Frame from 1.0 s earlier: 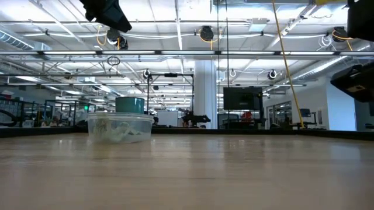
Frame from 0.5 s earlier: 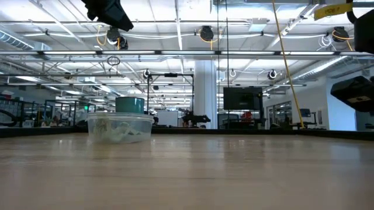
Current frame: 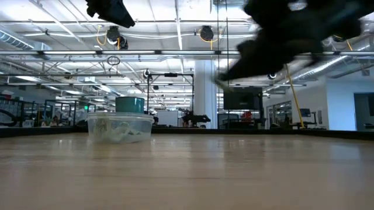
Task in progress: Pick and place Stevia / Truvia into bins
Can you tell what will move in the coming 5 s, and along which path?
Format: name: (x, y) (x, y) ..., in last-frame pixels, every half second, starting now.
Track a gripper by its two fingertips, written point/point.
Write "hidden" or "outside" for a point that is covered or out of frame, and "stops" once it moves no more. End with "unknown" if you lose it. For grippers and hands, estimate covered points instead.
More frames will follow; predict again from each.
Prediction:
small white sweetener packet: (222, 84) (130, 90) hidden hidden hidden hidden hidden hidden hidden hidden hidden
robot's left gripper: (130, 26)/(134, 25) (130, 25)/(135, 23) (130, 25)/(134, 23) (95, 16)/(97, 12) (102, 46)/(100, 39) (98, 47)/(95, 40) (98, 60)/(95, 53) (98, 65)/(95, 59) stops
robot's right gripper: (226, 87)/(226, 87) (140, 88)/(140, 88) (134, 107)/(137, 106) (171, 61)/(172, 63) (249, 55)/(248, 58) (279, 64)/(277, 67) (281, 73)/(279, 74) stops

